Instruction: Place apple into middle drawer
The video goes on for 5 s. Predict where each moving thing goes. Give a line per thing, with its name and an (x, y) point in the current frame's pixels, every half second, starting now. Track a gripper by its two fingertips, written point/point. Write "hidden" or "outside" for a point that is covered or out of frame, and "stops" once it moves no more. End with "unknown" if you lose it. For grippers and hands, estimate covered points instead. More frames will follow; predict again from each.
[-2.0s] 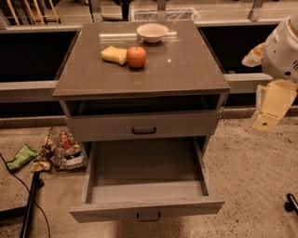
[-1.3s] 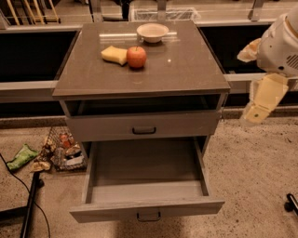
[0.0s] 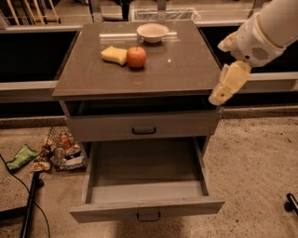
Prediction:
robot gripper: (213, 102)/(218, 47) (194, 85)/(208, 37) (171, 74)/(192, 35) (160, 74)/(182, 40) (152, 72)/(171, 42) (138, 68)/(158, 39) (128, 68)/(145, 40) (123, 68)/(141, 41) (122, 67)/(139, 42) (123, 65)/(137, 45) (124, 63)/(135, 47)

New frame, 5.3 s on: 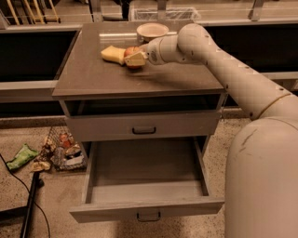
red apple: (134, 58) (133, 55) (132, 56) (131, 60) (128, 72) (125, 85) (130, 99) (138, 114) (147, 129) (148, 132) (150, 139)
robot gripper: (125, 62)/(134, 48) (125, 61)/(134, 45) (125, 62)/(133, 44) (124, 67)/(132, 48) (122, 81)/(127, 58) (119, 94)/(125, 71) (123, 109)/(131, 85) (131, 125)/(140, 101) (139, 140)/(149, 116) (140, 144)/(150, 119) (142, 150)/(152, 126)

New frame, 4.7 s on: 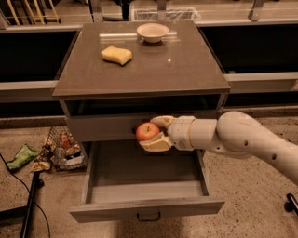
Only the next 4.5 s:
red apple: (148, 133) (151, 142) (154, 150) (156, 153) (157, 158) (159, 162) (161, 165) (162, 169) (163, 171) (165, 172)
robot gripper: (140, 145)/(150, 120) (143, 153)/(153, 129) (147, 160)/(156, 138) (149, 164)/(158, 142) (150, 167)/(159, 146) (152, 171)/(161, 151) (154, 174)/(163, 155) (155, 177)/(164, 159) (156, 178)/(165, 161) (158, 179)/(167, 162)

